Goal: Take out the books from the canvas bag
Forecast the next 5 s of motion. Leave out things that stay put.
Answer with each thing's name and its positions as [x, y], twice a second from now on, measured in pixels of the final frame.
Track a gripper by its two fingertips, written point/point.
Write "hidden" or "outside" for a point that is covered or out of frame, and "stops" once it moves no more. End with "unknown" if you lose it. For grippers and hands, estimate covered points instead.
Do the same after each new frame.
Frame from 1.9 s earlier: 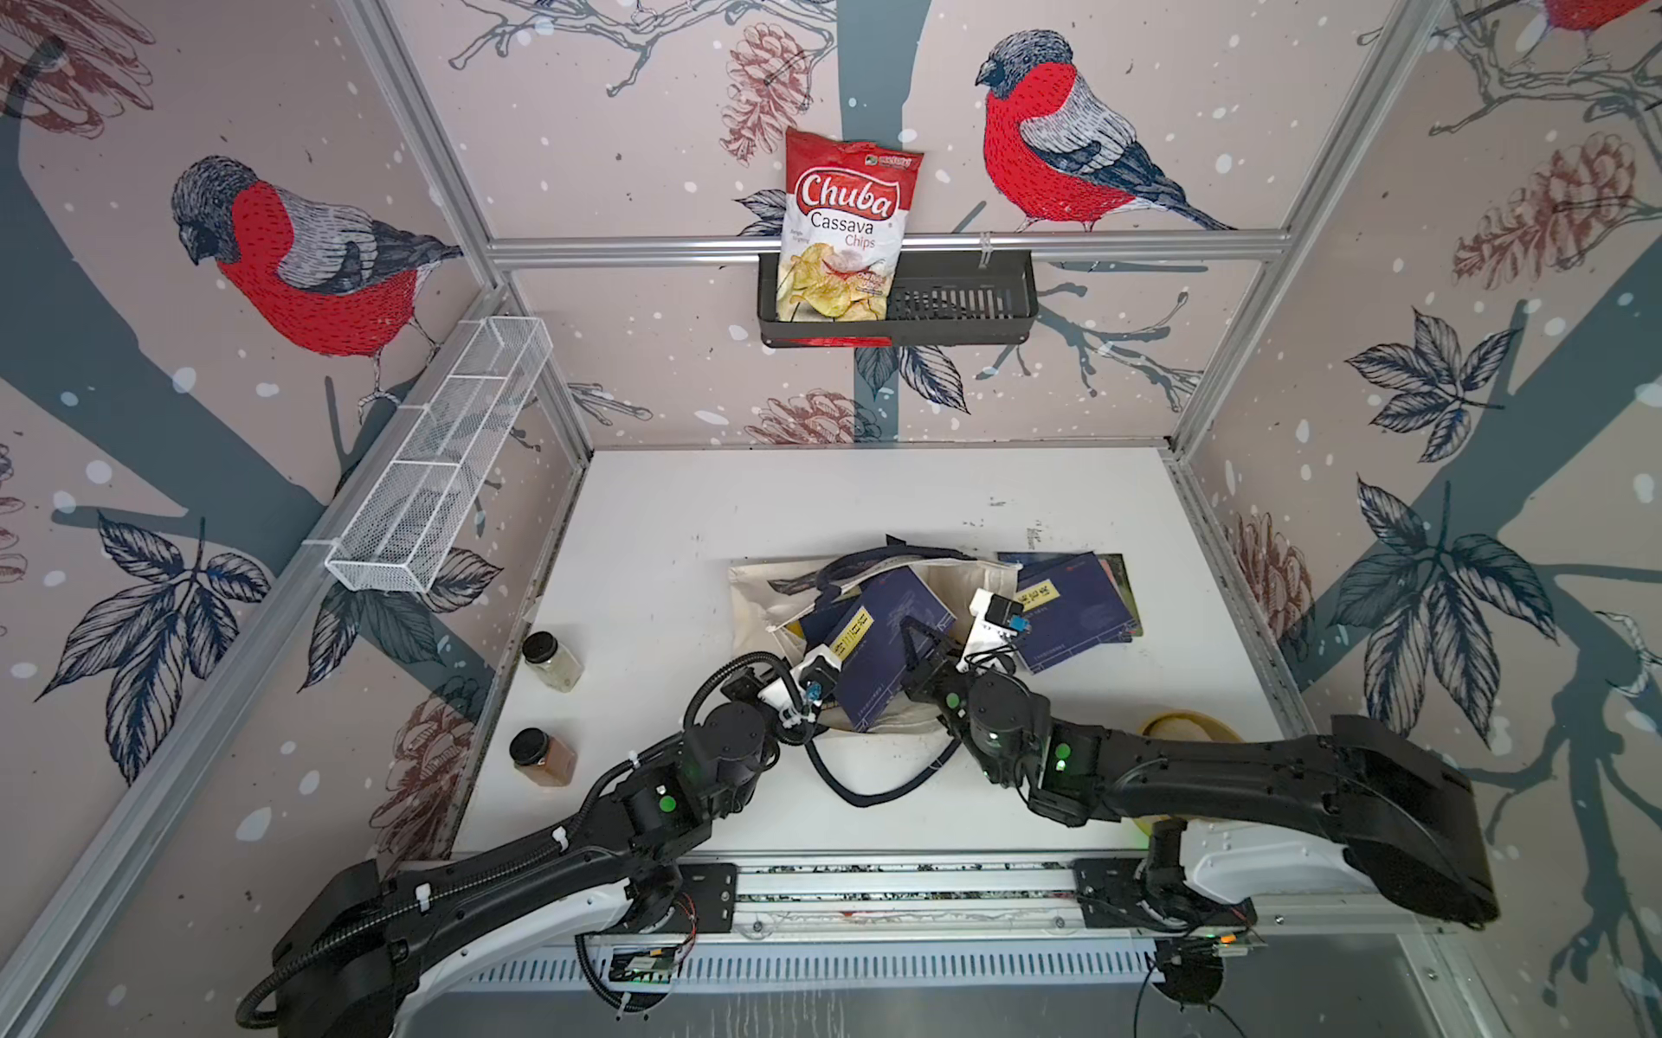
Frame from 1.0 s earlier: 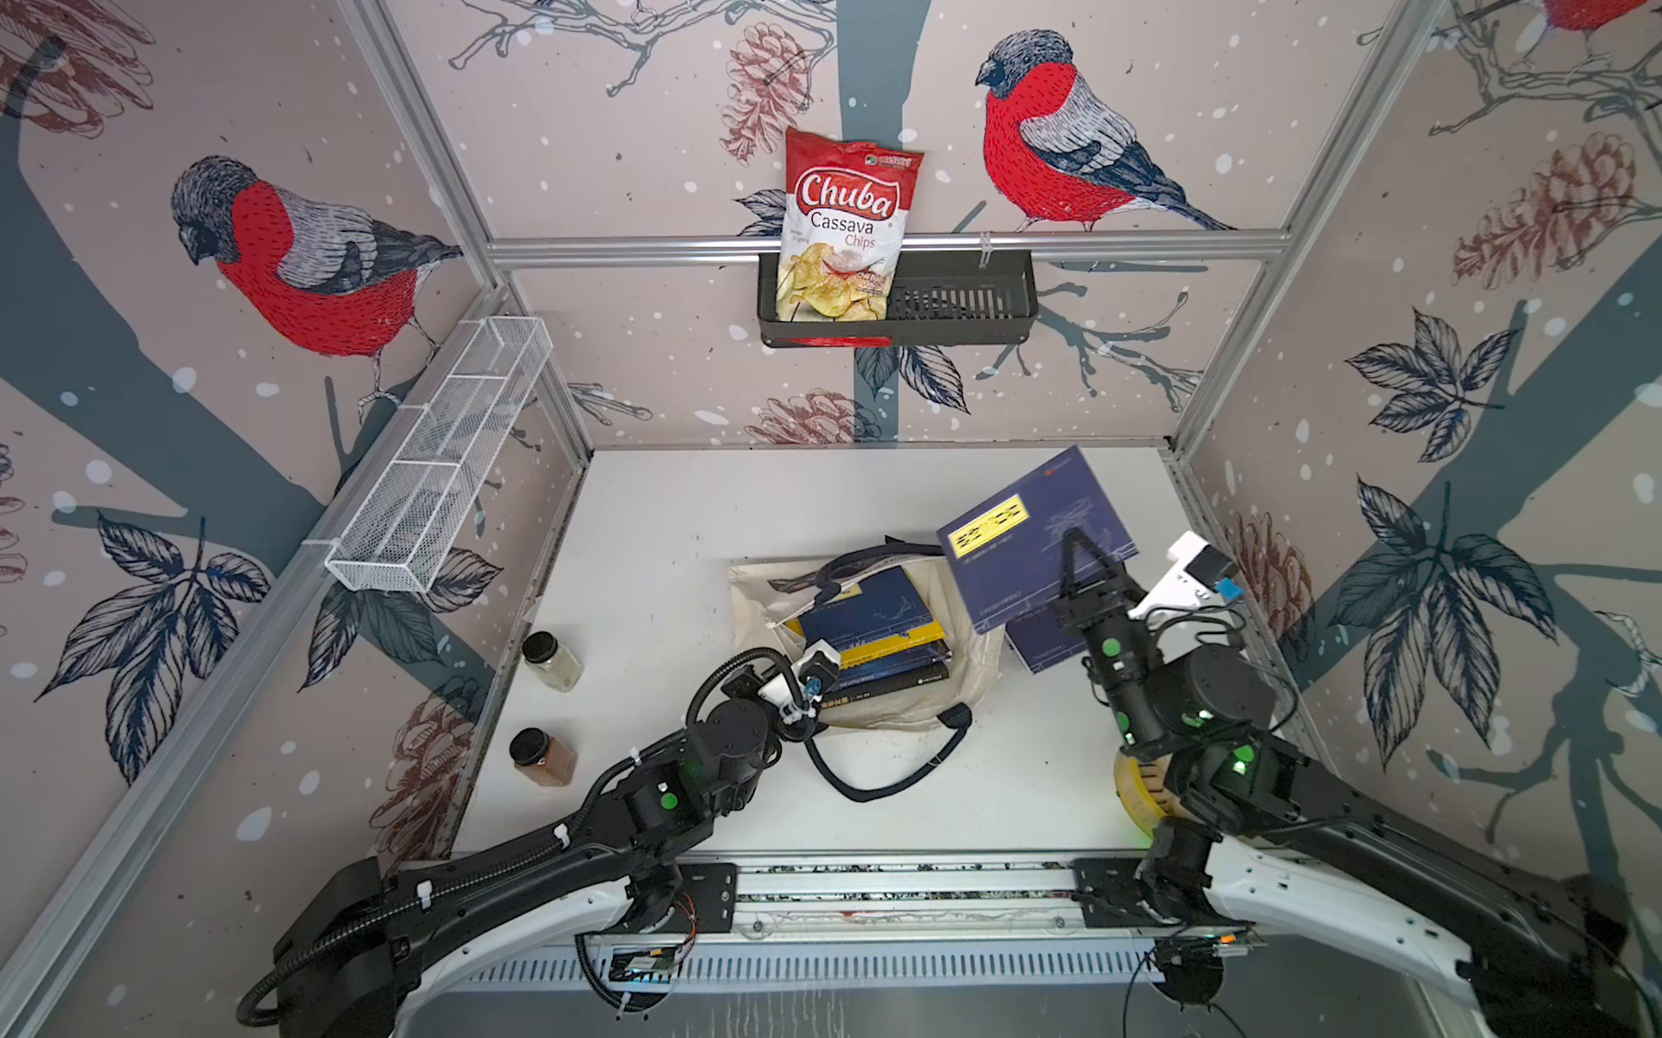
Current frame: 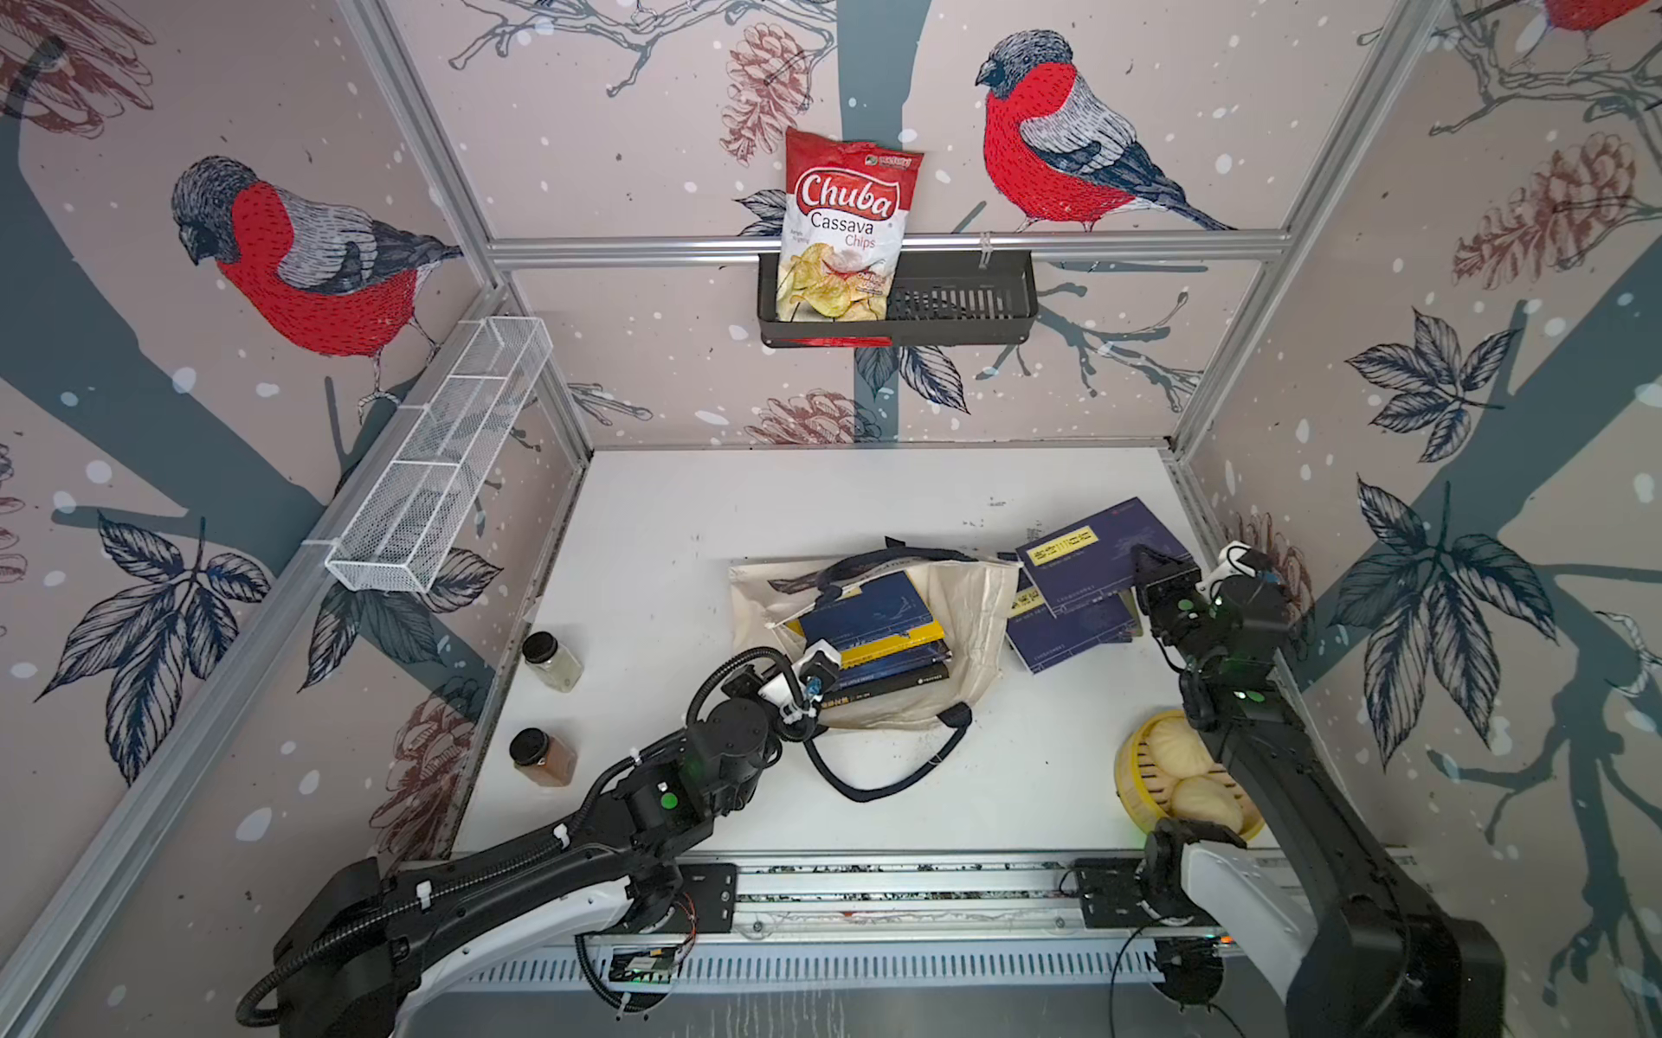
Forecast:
navy book with yellow label: [1106, 555] [1085, 584] [1067, 607] stops
robot's right gripper: [1136, 547]/[1137, 552] [1105, 580]/[1106, 585] [1105, 590]/[1110, 617] [1111, 570]/[1121, 625] [1117, 586]/[1132, 647] [1094, 600]/[1115, 661] [1014, 593]/[1044, 637] [904, 622]/[936, 646] [869, 618]/[897, 644] [858, 617]/[884, 642] [856, 603]/[878, 636]

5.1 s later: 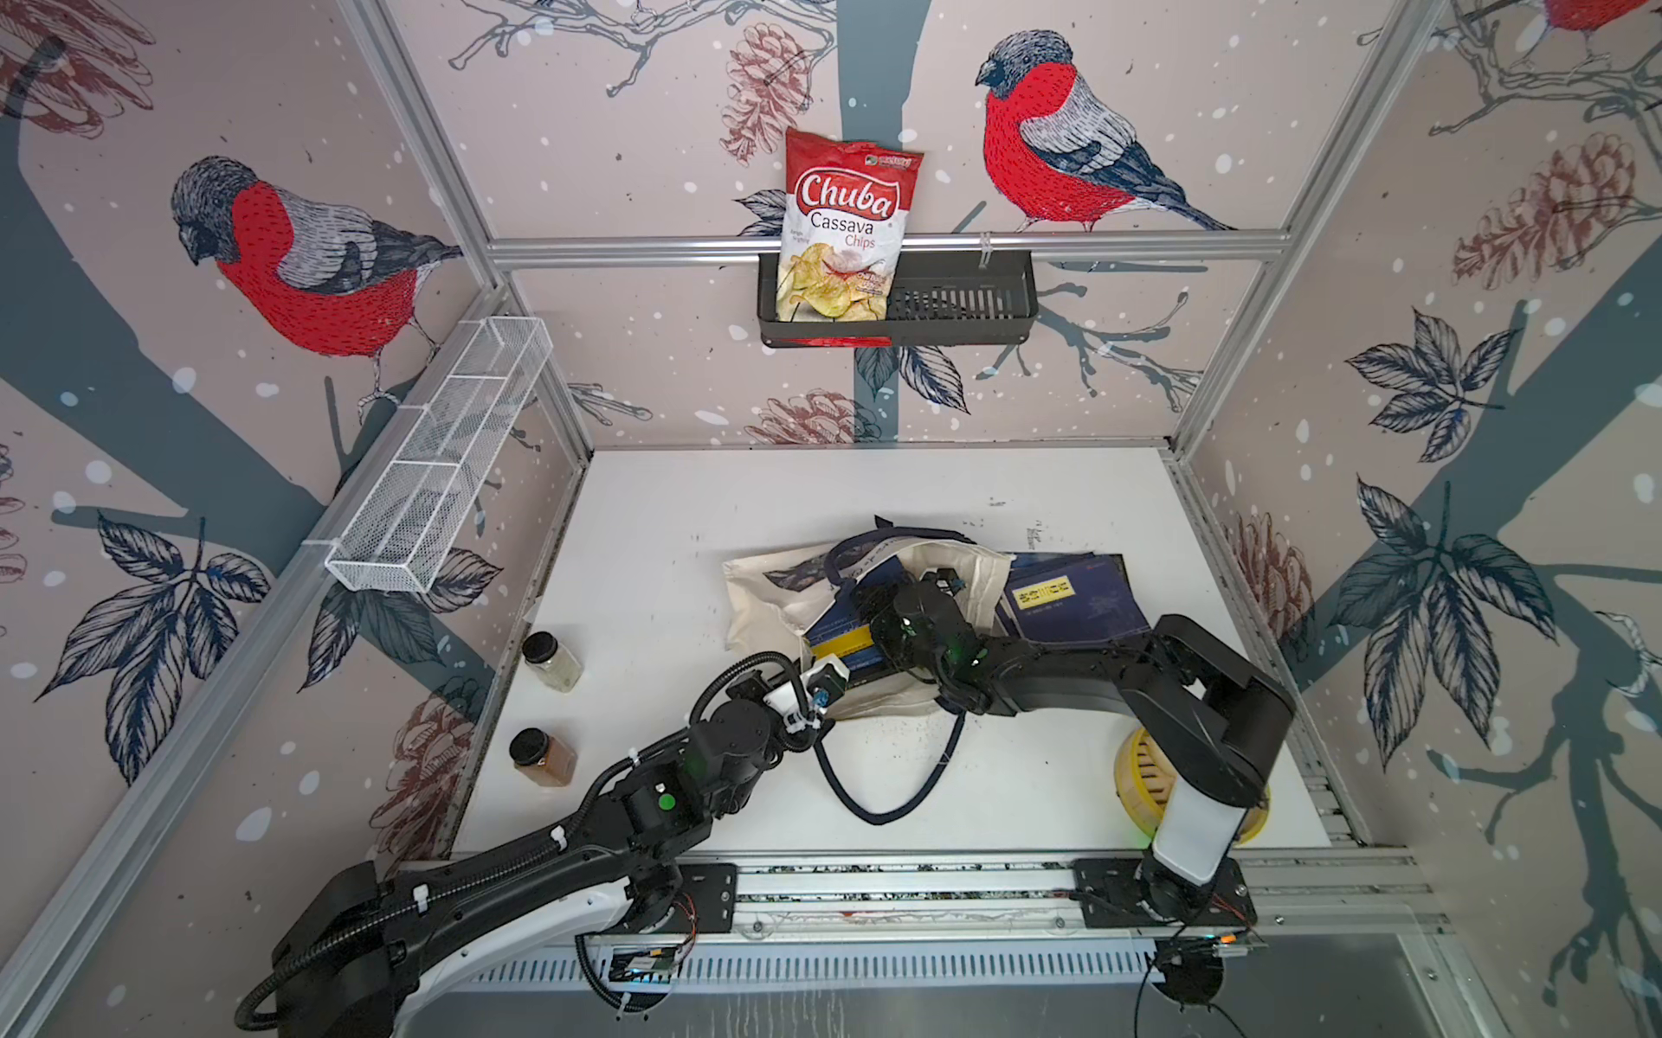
cream canvas bag: [865, 623] [862, 618] [858, 614] [849, 608] [845, 606] [849, 610] [854, 615] [852, 615] [843, 608] [836, 602] [854, 613]
robot's right gripper: [853, 597]/[873, 628] [861, 600]/[877, 619] [870, 582]/[888, 607] [877, 579]/[889, 592] [865, 554]/[881, 570] [850, 587]/[870, 605] [865, 615]/[885, 632] [860, 615]/[875, 629] [864, 601]/[871, 609] [866, 589]/[869, 592] [903, 610]/[907, 613]

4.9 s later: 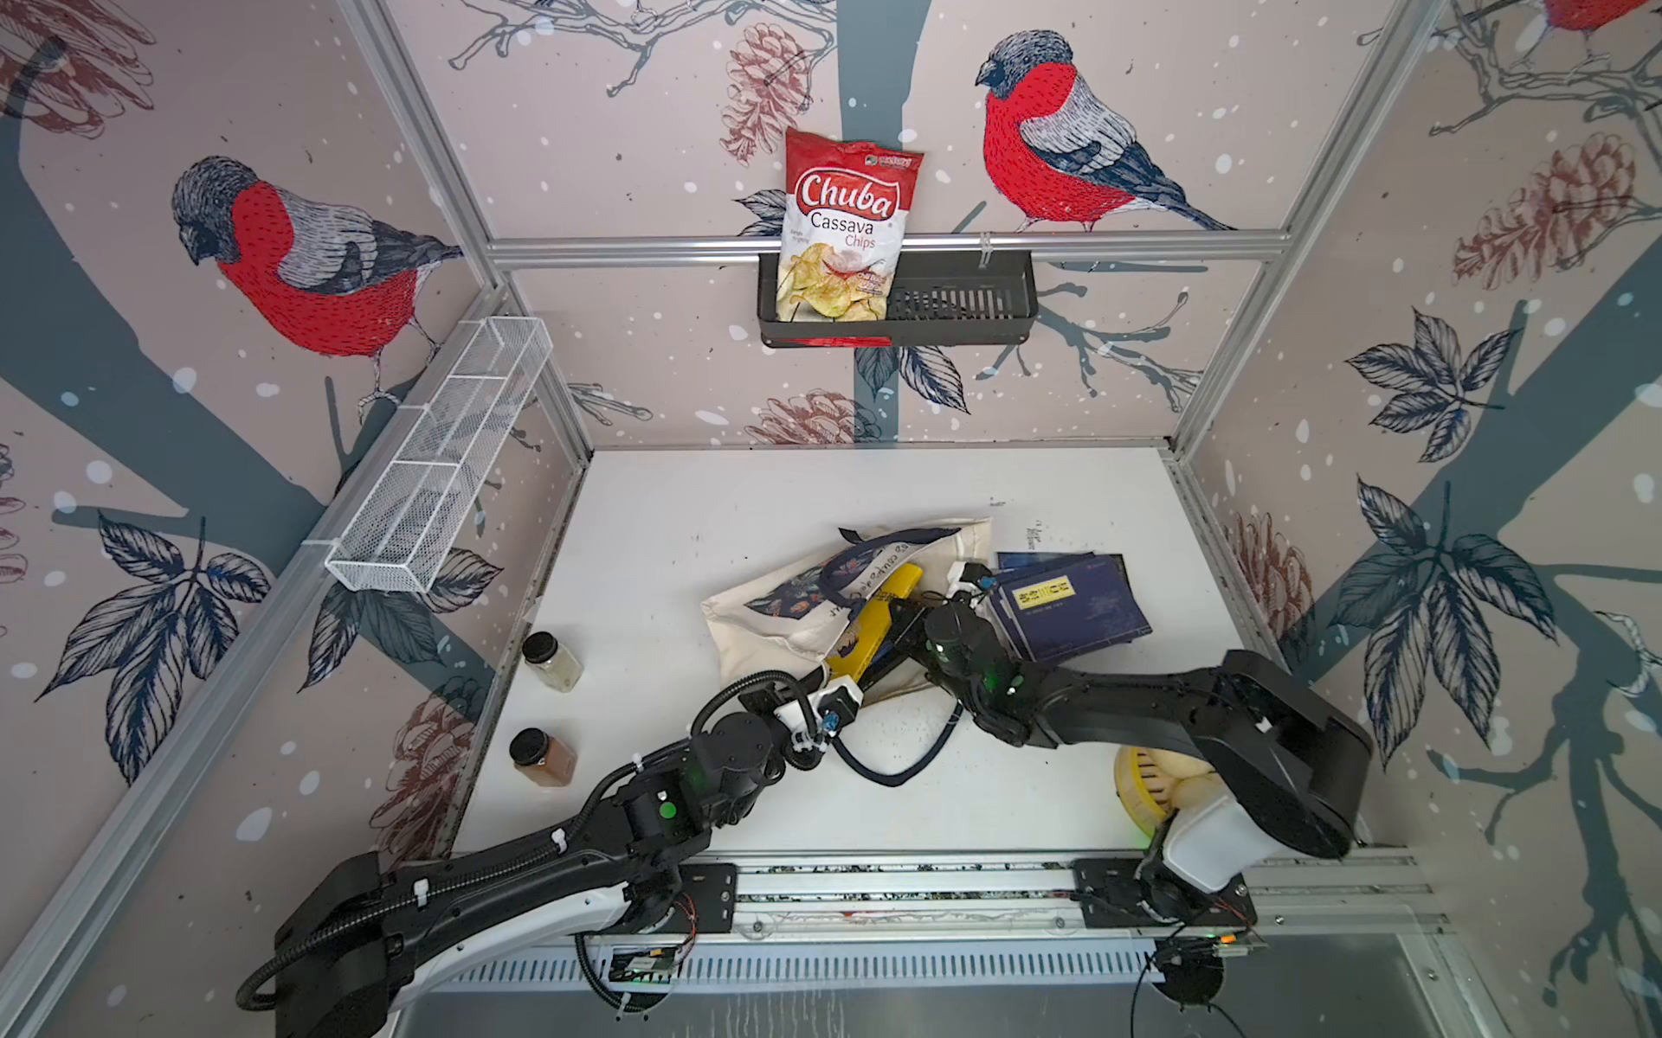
cream canvas bag: [852, 612] [861, 617] [862, 618] [862, 618] [870, 622] [876, 627] stops
yellow book: [867, 620] [878, 629] [880, 633] [876, 629] [889, 637] [899, 647] [901, 655] [901, 657] [897, 654] [925, 643] [962, 628]
robot's right gripper: [891, 603]/[895, 606] [907, 615]/[916, 622] [887, 616]/[907, 631] [885, 619]/[888, 621] [897, 620]/[900, 622] [943, 648]/[946, 651] [932, 647]/[948, 662] [928, 649]/[949, 672] [909, 646]/[924, 663] [909, 638]/[913, 643] [970, 639]/[975, 642]

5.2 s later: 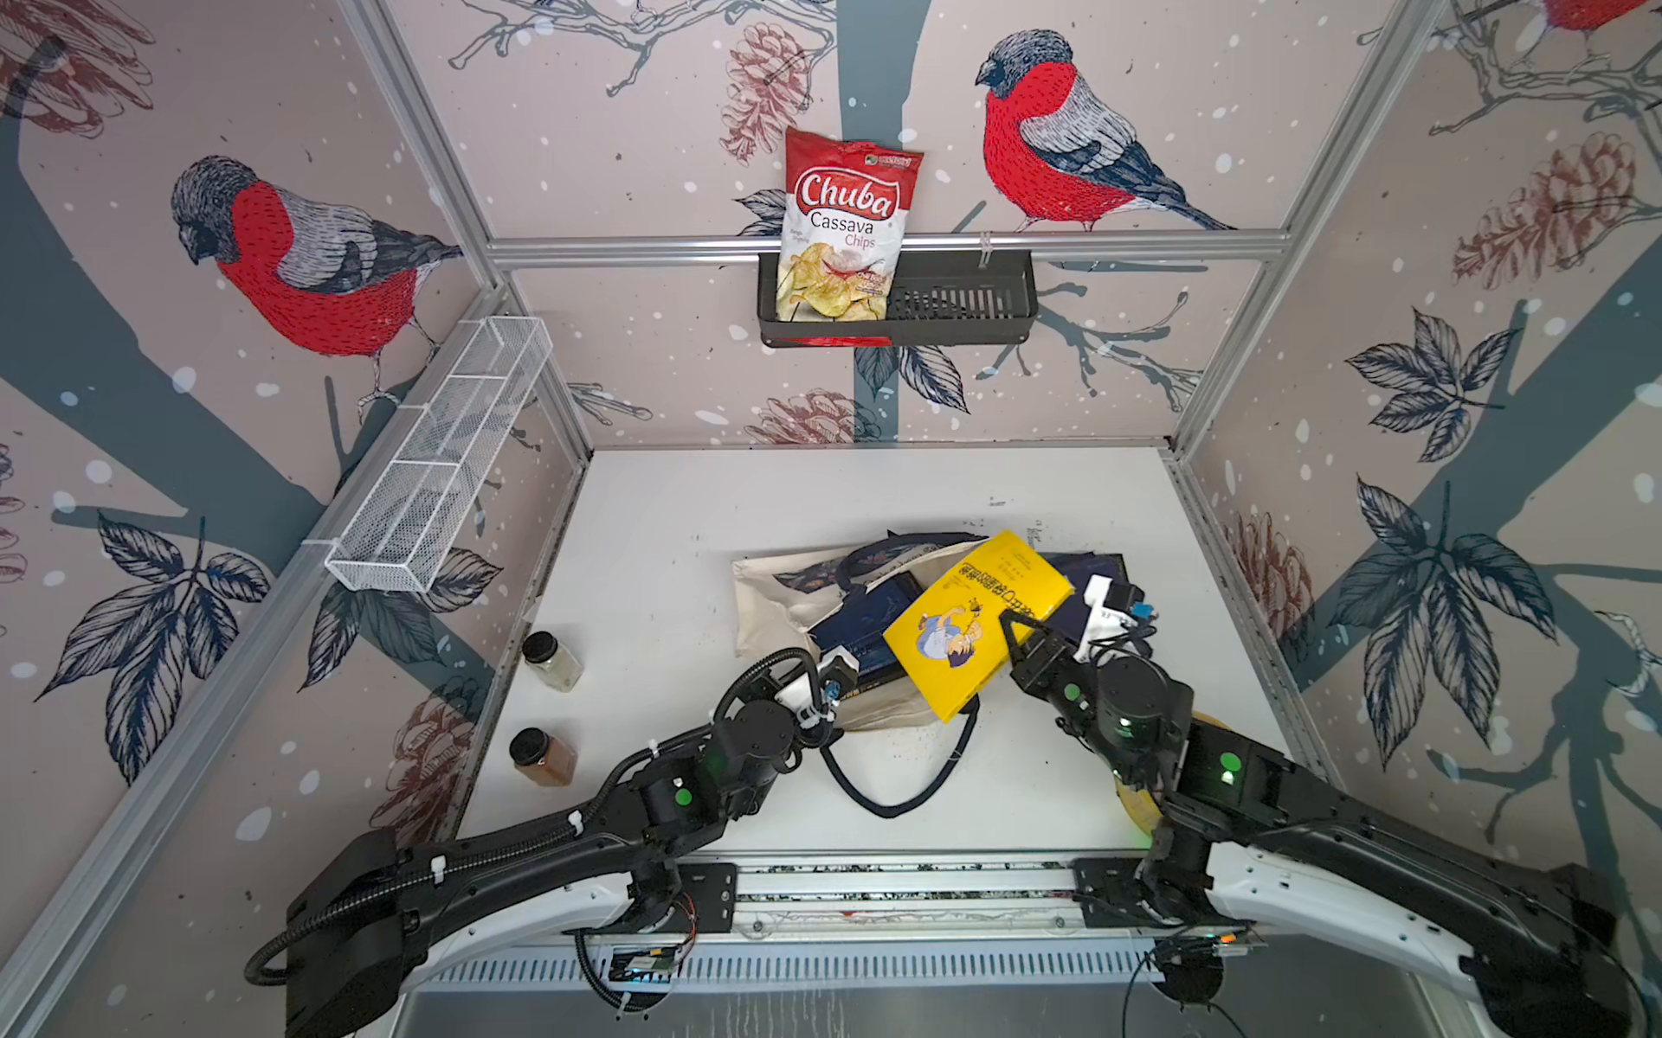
yellow book: [976, 623] [1111, 532] [1143, 540] [1091, 579] [1080, 597] stops
robot's right gripper: [1005, 612]/[1010, 615] [1129, 547]/[1134, 551] [1160, 546]/[1163, 552] [1112, 582]/[1114, 588] [1116, 597]/[1134, 641] [1152, 580]/[1175, 634] [1029, 571]/[1063, 604] [917, 633]/[959, 651] [866, 653]/[910, 669] [860, 634]/[891, 650] [866, 608]/[896, 623]

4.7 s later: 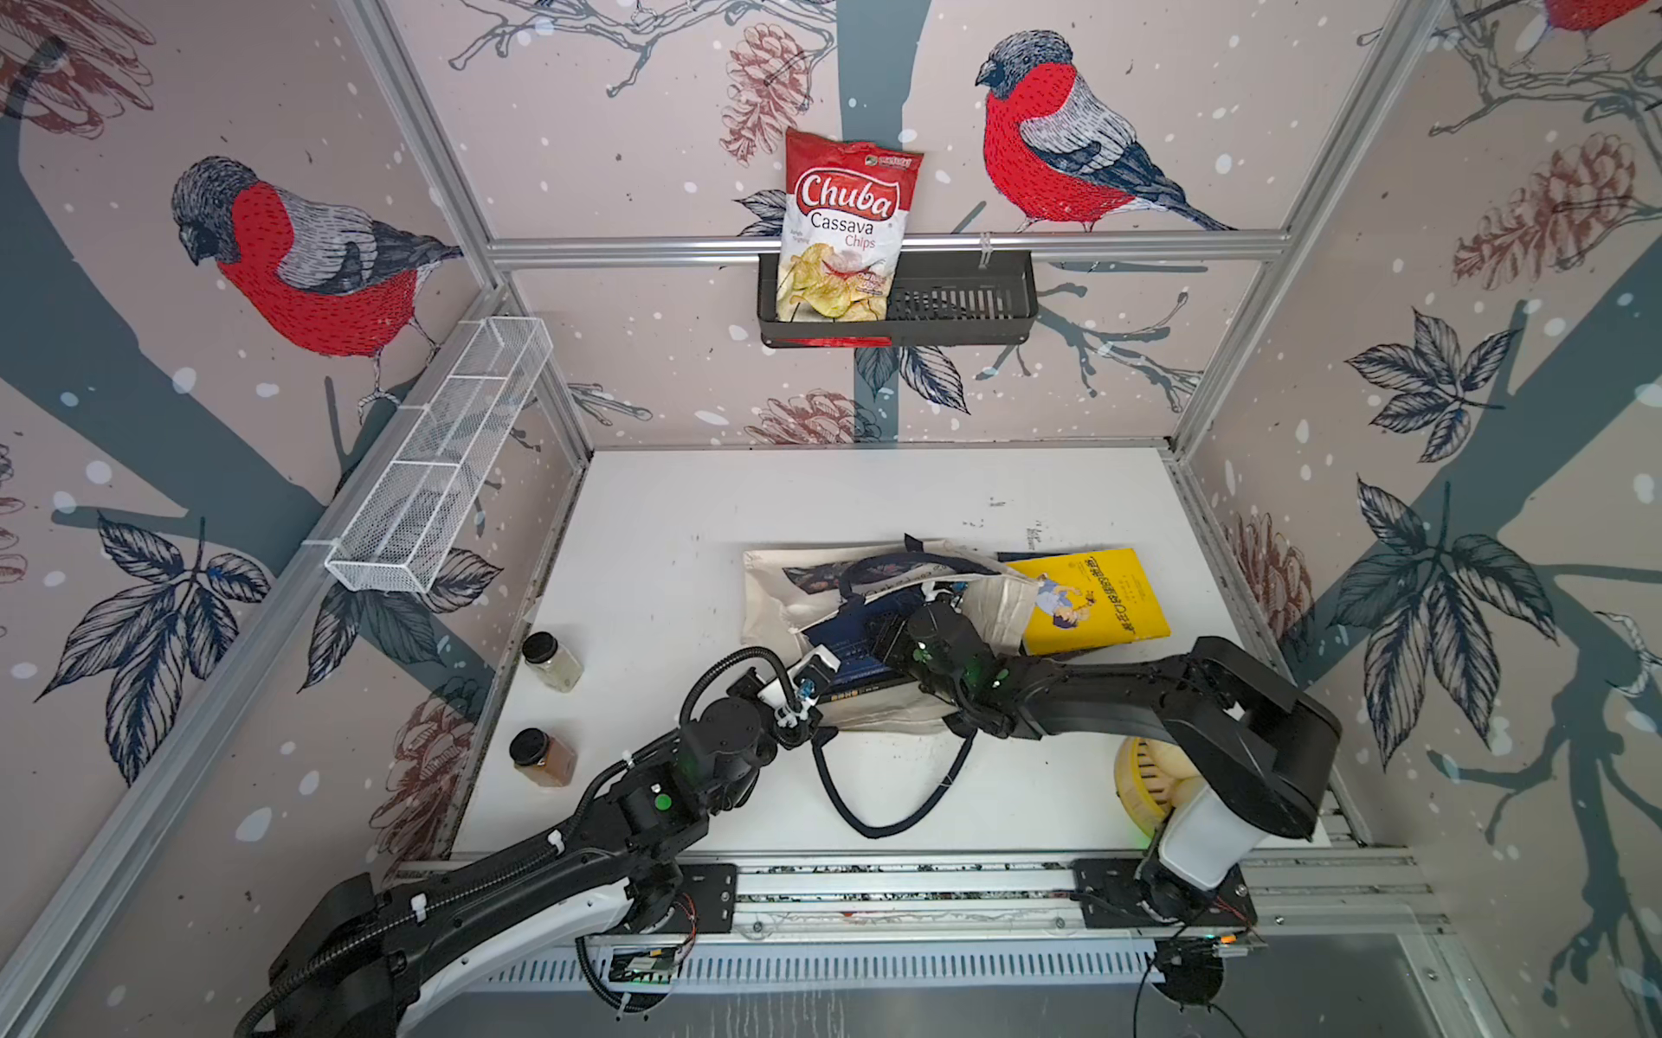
robot's right gripper: [865, 622]/[893, 635] [865, 613]/[897, 631] [872, 620]/[903, 642] [873, 608]/[896, 626] [875, 612]/[899, 631] [867, 580]/[885, 593] [871, 589]/[892, 603] [861, 643]/[888, 658] [892, 667]/[922, 690] [898, 648]/[911, 662] [900, 624]/[910, 635]

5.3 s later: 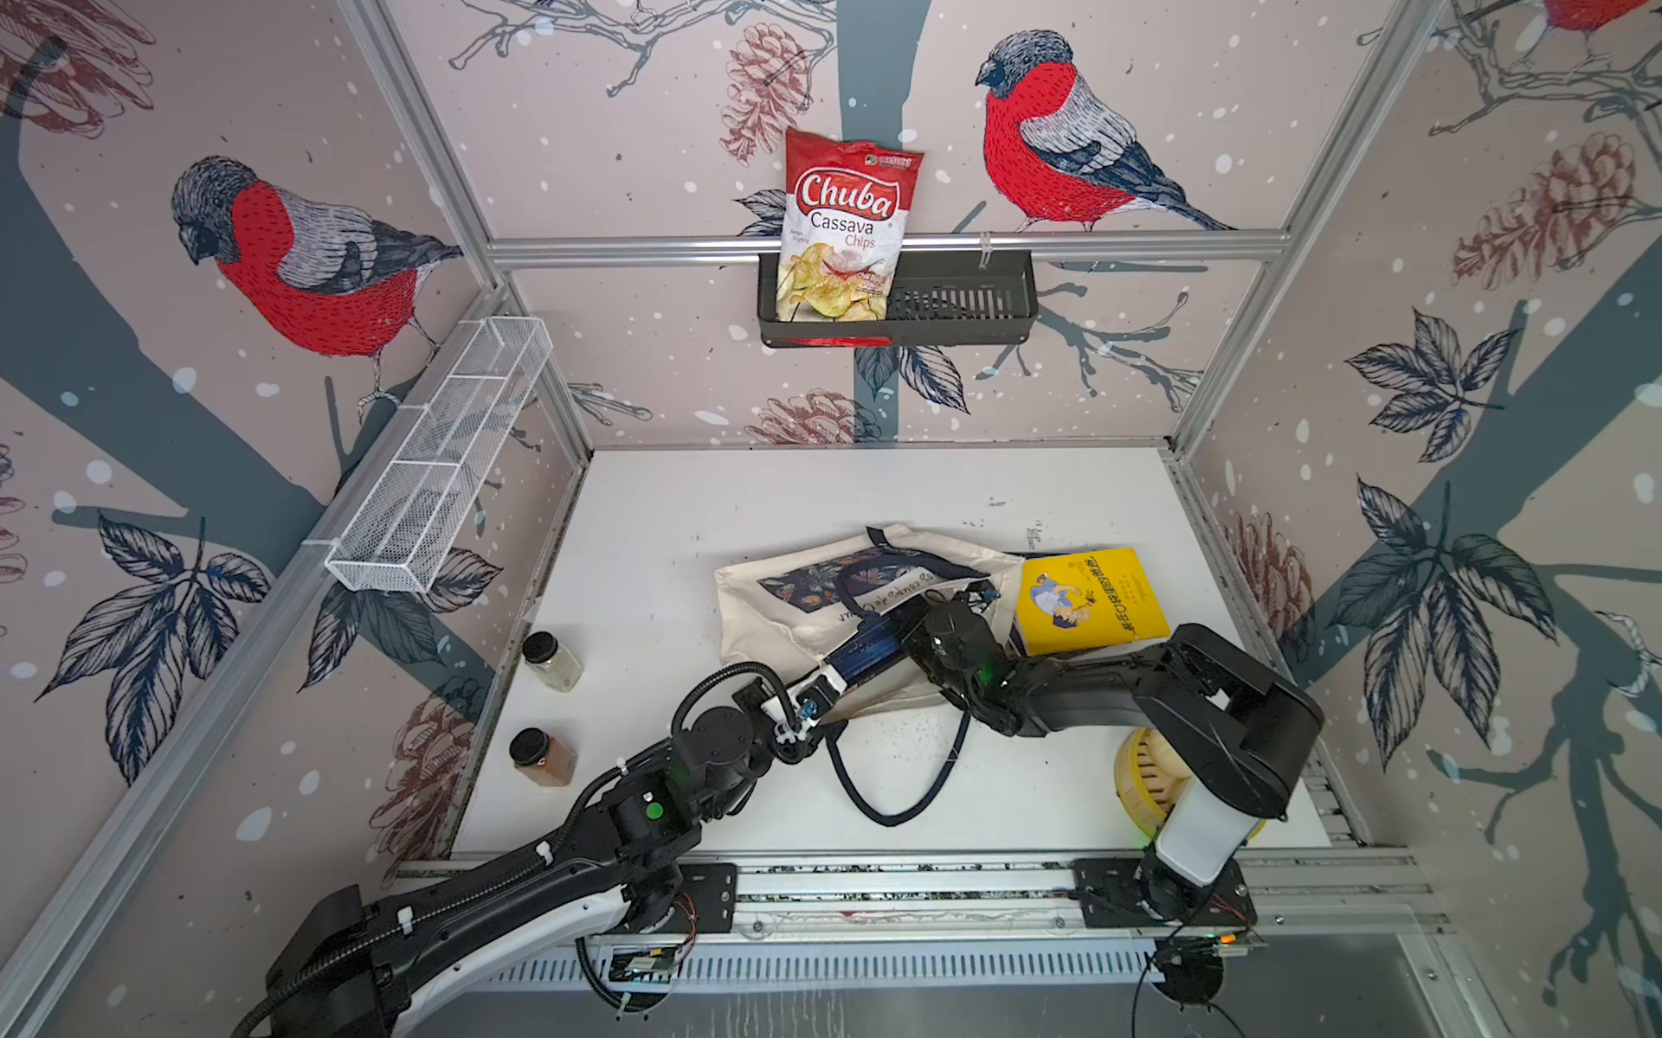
cream canvas bag: [867, 620] [861, 617] [857, 615] [847, 610] [836, 605] [839, 607] [874, 626] stops
robot's left gripper: [823, 665]/[826, 669] [823, 666]/[826, 670] [823, 666]/[826, 670] [822, 666]/[825, 669] [822, 666]/[825, 670] [823, 666]/[826, 670] [794, 633]/[798, 635] [793, 627]/[797, 629] [801, 636]/[805, 638] stops
robot's right gripper: [891, 610]/[907, 627] [880, 588]/[894, 602] [870, 596]/[890, 614] [848, 599]/[866, 616] [835, 574]/[850, 589] [866, 600]/[883, 613] [868, 669]/[887, 678] [857, 627]/[903, 651] [843, 607]/[874, 629] [812, 623]/[837, 648] [800, 627]/[820, 655]

